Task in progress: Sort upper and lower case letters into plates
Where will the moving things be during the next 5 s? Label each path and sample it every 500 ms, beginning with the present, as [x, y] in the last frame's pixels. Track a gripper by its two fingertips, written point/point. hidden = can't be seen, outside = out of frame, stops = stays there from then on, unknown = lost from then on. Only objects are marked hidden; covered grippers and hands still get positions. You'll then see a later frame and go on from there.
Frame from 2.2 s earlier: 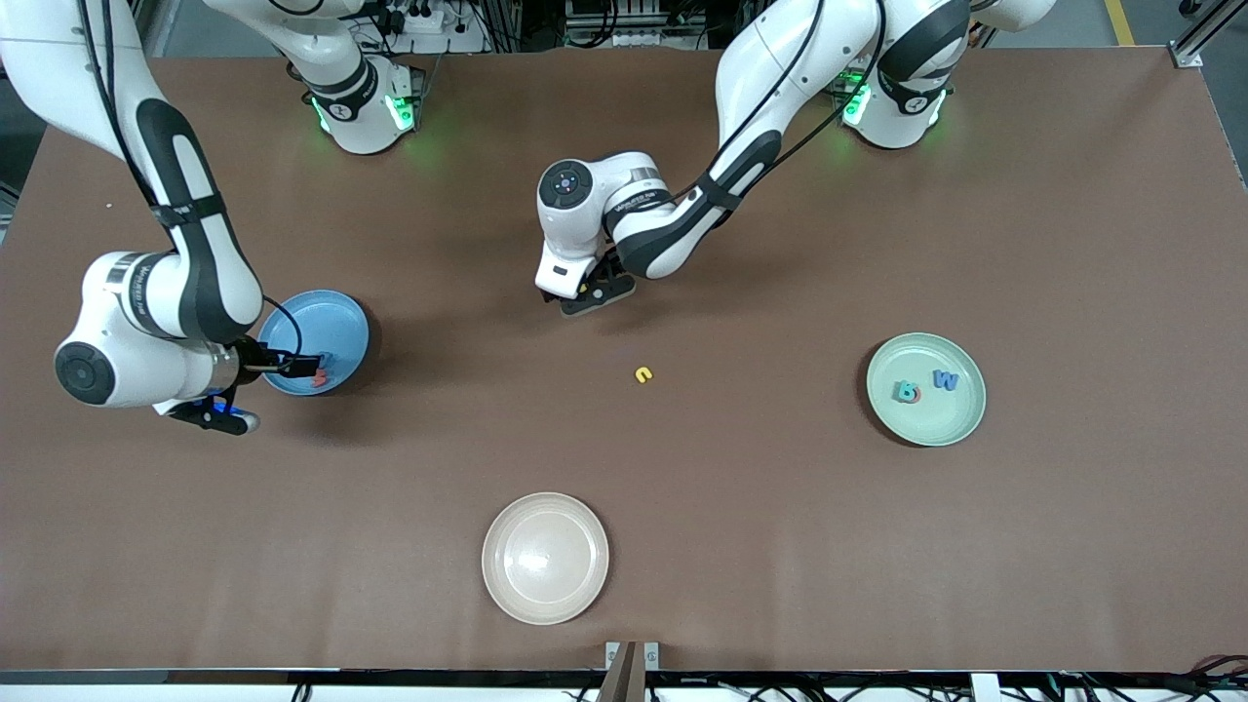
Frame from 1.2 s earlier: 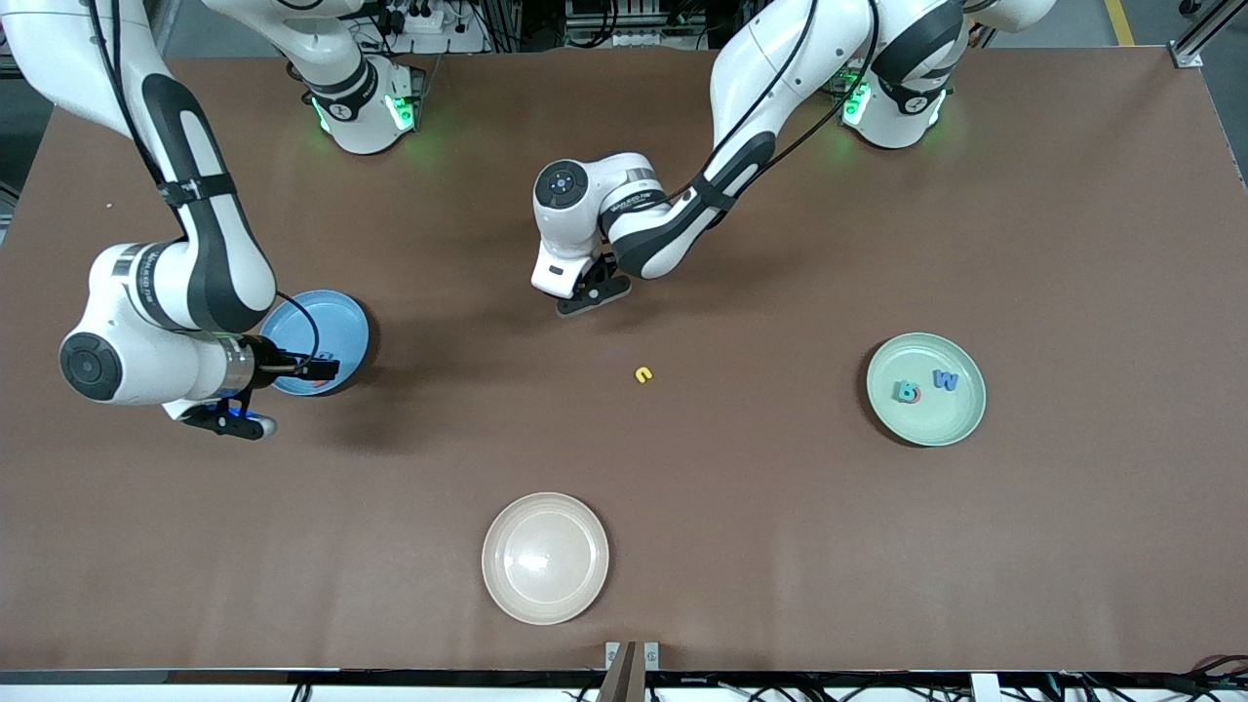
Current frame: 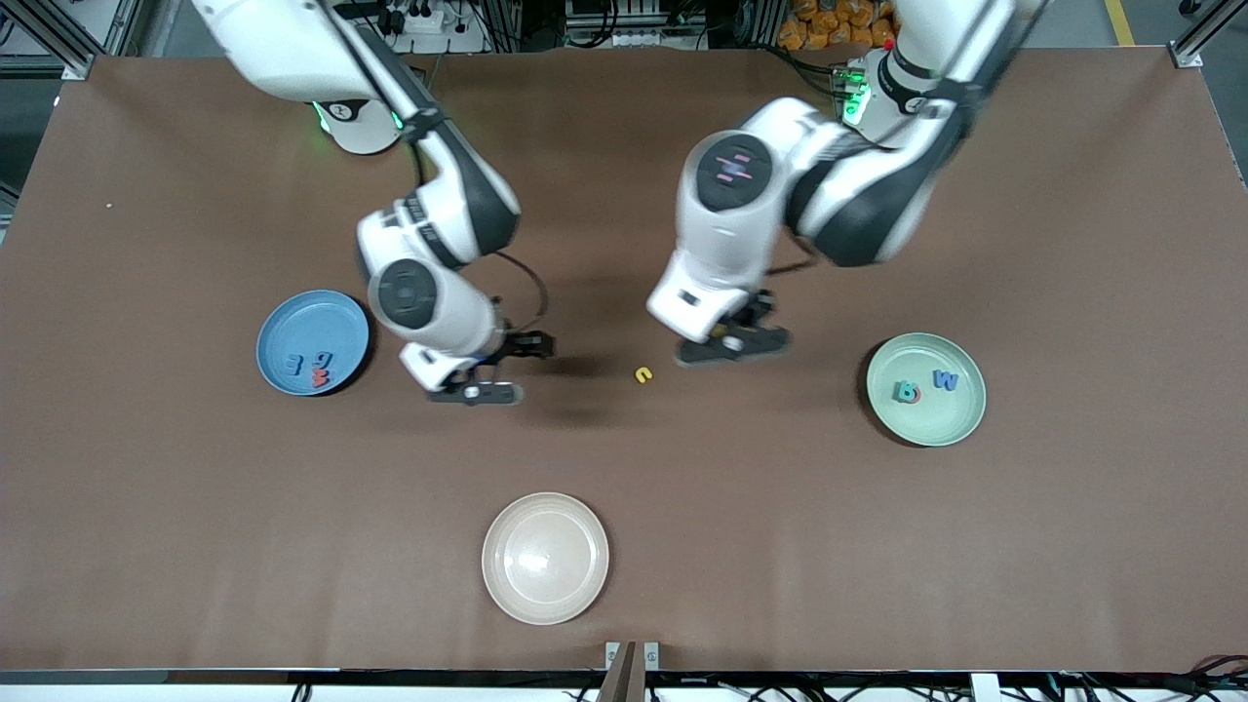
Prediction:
robot's left gripper: [707, 338]/[729, 335] [862, 363]/[885, 363] [940, 364]/[960, 366] [922, 372]/[945, 374] [927, 376]/[987, 382] [972, 338]/[1051, 346] [990, 272]/[1080, 279] [1022, 247]/[1114, 250] [1025, 256]/[1114, 257] [1029, 260]/[1118, 259] [1034, 269]/[1121, 267]
robot's right gripper: [491, 353]/[545, 353] [552, 361]/[600, 378] [593, 371]/[630, 404] [617, 365]/[650, 401] [622, 362]/[654, 399] [623, 361]/[655, 396] [629, 355]/[661, 390] [631, 358]/[659, 388] [640, 367]/[655, 384] [644, 370]/[653, 380] [619, 380]/[629, 391]

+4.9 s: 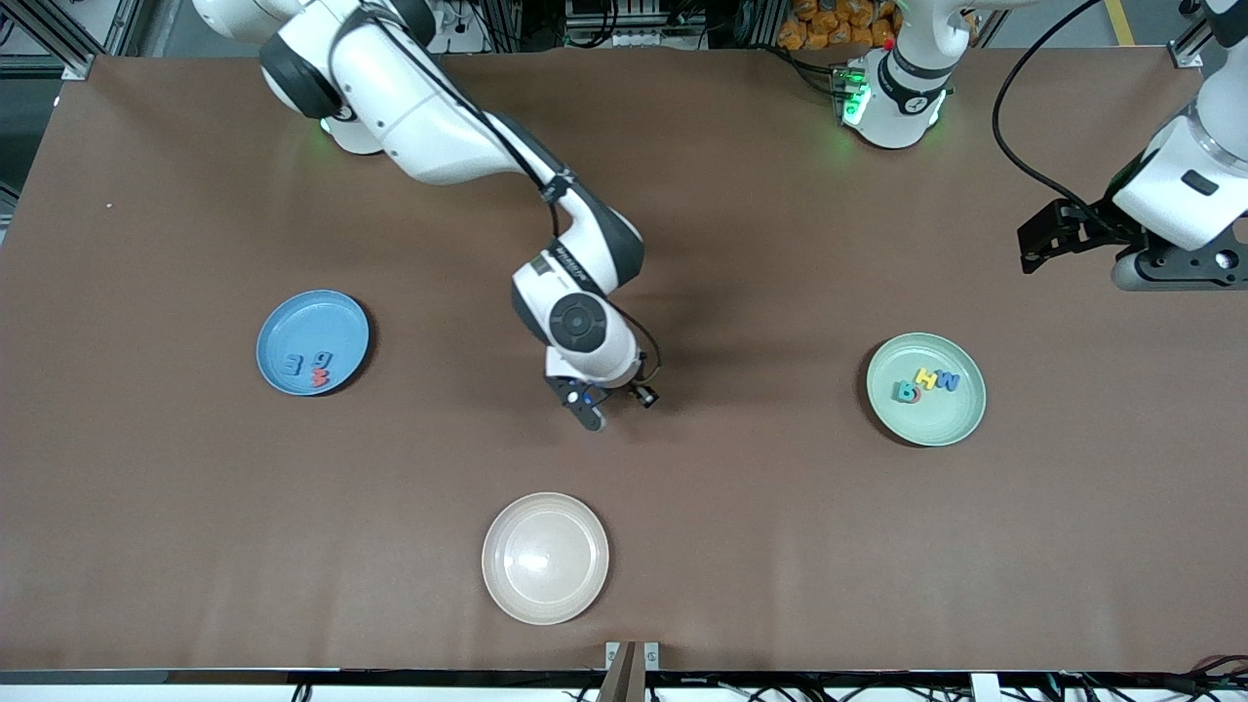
robot's left gripper: [1027, 267]/[1114, 266] [1062, 278]/[1141, 270] [1040, 278]/[1124, 267] [1042, 279]/[1126, 268] [1041, 279]/[1124, 268] [1041, 279]/[1124, 268] [1041, 279]/[1124, 268] [1042, 277]/[1126, 266] [1042, 267]/[1128, 257] stops
robot's right gripper: [630, 378]/[640, 389] [546, 395]/[558, 406] [402, 403]/[416, 412] [317, 384]/[332, 391] [288, 367]/[301, 371] [298, 354]/[313, 359] [275, 348]/[320, 361] [228, 352]/[280, 365] [156, 349]/[228, 355] [126, 315]/[204, 321] [122, 307]/[200, 313]

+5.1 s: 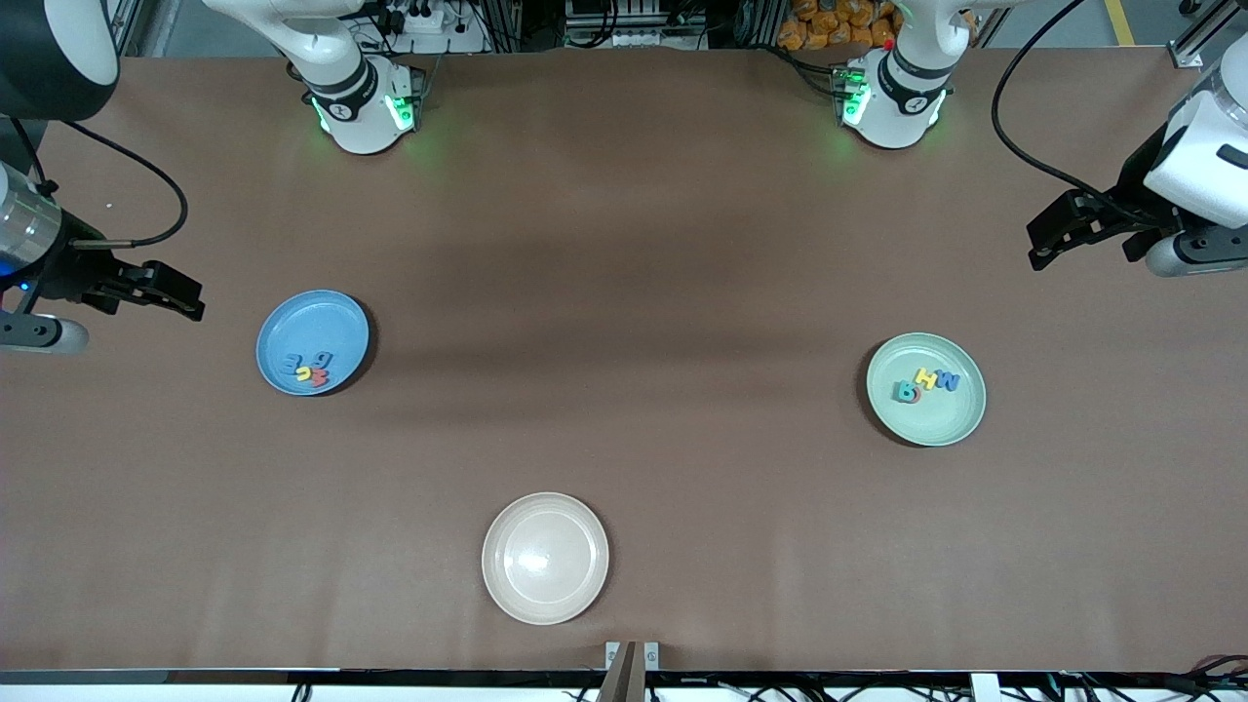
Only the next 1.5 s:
robot's right gripper: [121, 307]/[198, 313] [105, 299]/[184, 306] [96, 271]/[177, 279] [93, 267]/[173, 275]

